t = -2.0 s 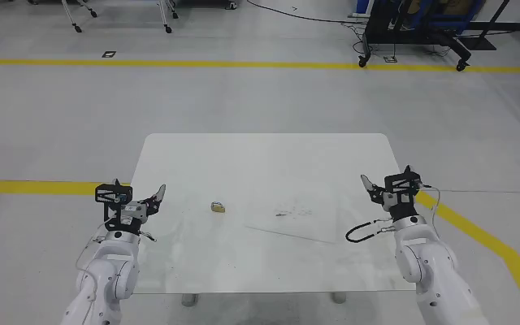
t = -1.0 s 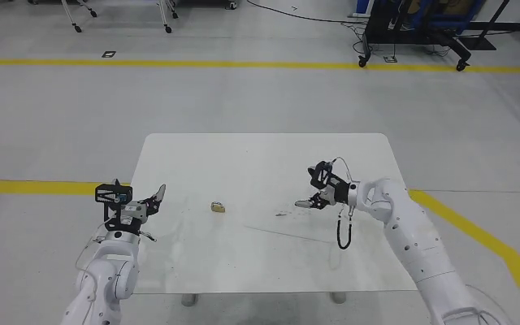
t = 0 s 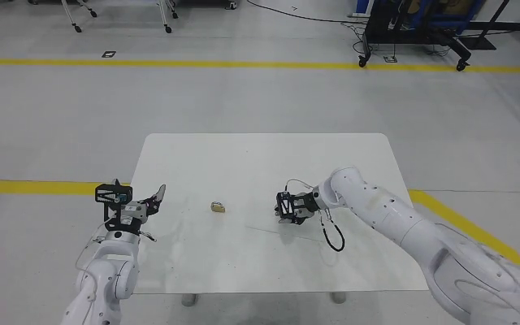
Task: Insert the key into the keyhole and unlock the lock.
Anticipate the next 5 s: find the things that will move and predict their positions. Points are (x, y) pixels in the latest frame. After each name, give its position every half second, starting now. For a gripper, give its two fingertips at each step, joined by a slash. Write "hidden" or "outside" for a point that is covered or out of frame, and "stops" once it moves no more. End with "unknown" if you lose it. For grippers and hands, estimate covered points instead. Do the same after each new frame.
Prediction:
small silver key: hidden hidden hidden (272, 201) (292, 197) (289, 175) (293, 164) (289, 162) (272, 163) (270, 165) (268, 166)
robot's left gripper: (118, 181)/(170, 188) (118, 181)/(170, 188) (118, 181)/(170, 188) (118, 181)/(170, 188) (118, 181)/(170, 188) (134, 173)/(182, 177) (166, 163)/(204, 169) (221, 167)/(211, 155) (257, 170)/(251, 160) (263, 167)/(265, 165) (266, 171)/(269, 170)
robot's right gripper: (280, 226)/(277, 211) (276, 219)/(275, 211) (274, 217)/(274, 216) (270, 202)/(270, 201) (291, 197)/(291, 196) (291, 171)/(291, 171) (297, 157)/(297, 157) (297, 150)/(297, 150) (278, 151)/(278, 151) (271, 156)/(271, 156) (270, 155)/(270, 156)

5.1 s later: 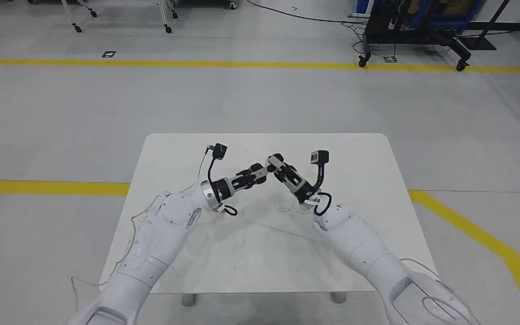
small silver key: (267, 167) (265, 166) (264, 165) (264, 165) (263, 164) (258, 161) (260, 167) (265, 182) (270, 197) (272, 203) (277, 199)
robot's left gripper: (266, 170)/(269, 170) (264, 168)/(265, 167) (262, 166)/(263, 166) (263, 167)/(263, 167) (262, 165)/(262, 165) (260, 161)/(260, 161) (254, 160)/(254, 160) (268, 196)/(268, 196) (272, 202)/(272, 202) stops
robot's right gripper: (269, 156)/(269, 156) (267, 157)/(267, 157) (266, 157)/(266, 158) (267, 156)/(267, 156) (266, 157)/(266, 157) (280, 152)/(271, 157) (283, 151)/(273, 158) (291, 179)/(282, 192) (276, 197)/(274, 205) (274, 200)/(274, 202) (274, 201)/(274, 201)

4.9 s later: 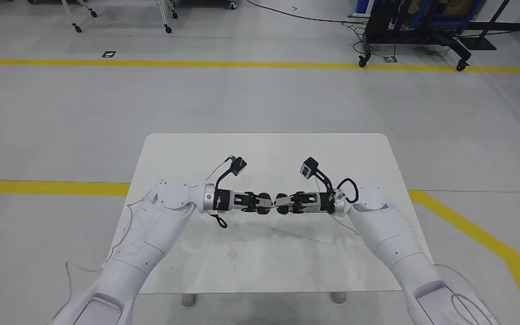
small silver key: (273, 204) (293, 181) (297, 179) stops
brass padlock: hidden (218, 207) (218, 207) (218, 207) (218, 207) (218, 207) (218, 207) (218, 207) (221, 203) (223, 198) (232, 196)
robot's left gripper: (273, 204)/(273, 204) (244, 176)/(250, 169) (242, 177)/(248, 170) (230, 172)/(244, 176) (198, 168)/(221, 189) (200, 177)/(213, 220) (219, 193)/(221, 220) (217, 203)/(218, 217) (219, 209)/(219, 209) (223, 197)/(223, 197) (231, 193)/(231, 194)
robot's right gripper: (274, 202)/(274, 202) (297, 177)/(297, 178) (302, 175)/(302, 175) stops

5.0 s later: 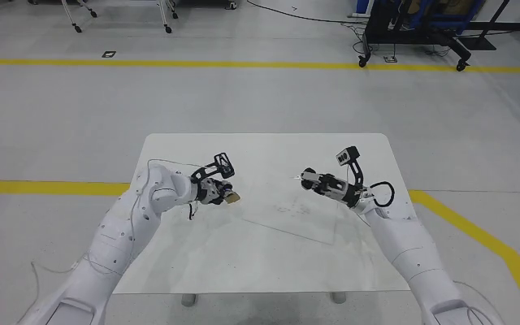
small silver key: (297, 177) (289, 162) (286, 158) (277, 151) (265, 155) (269, 158) (273, 161) (277, 160) (281, 160) (278, 173) (275, 186)
brass padlock: (232, 196) (245, 176) (248, 169) (257, 173) (260, 175) (252, 173) (252, 169) (257, 172) (262, 174) (264, 179) (267, 183)
robot's left gripper: (231, 193)/(231, 194) (246, 171)/(246, 171) (248, 167)/(249, 167) (257, 165)/(257, 165) (260, 170)/(260, 170) (260, 167)/(260, 167) (257, 162)/(257, 162) (262, 160)/(262, 160) (266, 169)/(266, 169) (264, 172)/(264, 172) (267, 177)/(267, 177)
robot's right gripper: (301, 174)/(301, 174) (294, 160)/(294, 160) (291, 156)/(290, 157) (282, 151)/(282, 151) (268, 155)/(267, 156) (274, 154)/(273, 154) (280, 162)/(280, 162) (287, 165)/(287, 165) (287, 159)/(287, 159) (271, 193)/(271, 192) (273, 185)/(273, 184)

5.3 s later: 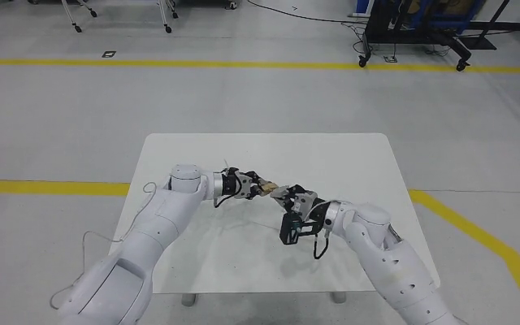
small silver key: (273, 193) (276, 196) (281, 195) (280, 195) (282, 195) (283, 198) (283, 203) (283, 202) (282, 201) (281, 201) (305, 187)
brass padlock: (268, 186) (269, 187) (270, 187) (271, 188) (272, 186) (274, 187) (276, 191) (275, 191) (275, 192) (278, 192) (279, 188)
robot's right gripper: (271, 193)/(271, 193) (274, 201)/(274, 200) (279, 198)/(279, 198) (279, 199)/(279, 198) (278, 198)/(277, 198) (284, 209)/(284, 209) (282, 206)/(282, 206) (281, 206)/(281, 206) (280, 205)/(280, 205) (279, 203)/(279, 203) (304, 188)/(304, 187)

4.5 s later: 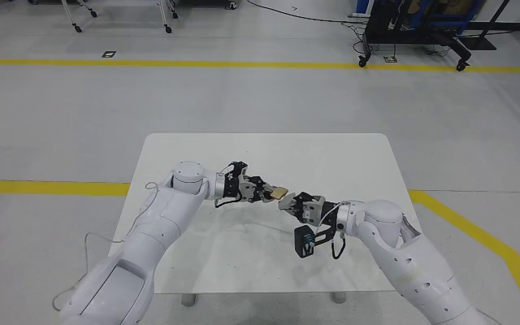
small silver key: (281, 201) (305, 187) (293, 190) (279, 193) (275, 197) (272, 200) (275, 200) (278, 205) (279, 209) (276, 210) (275, 208)
robot's right gripper: (279, 203)/(279, 203) (304, 188)/(304, 187) (288, 189)/(288, 189) (279, 196)/(279, 195) (265, 209)/(265, 208) (269, 204)/(269, 204) (272, 204)/(272, 203) (273, 203)/(273, 202) (280, 214)/(280, 214) (270, 220)/(270, 219) (272, 216)/(272, 215)

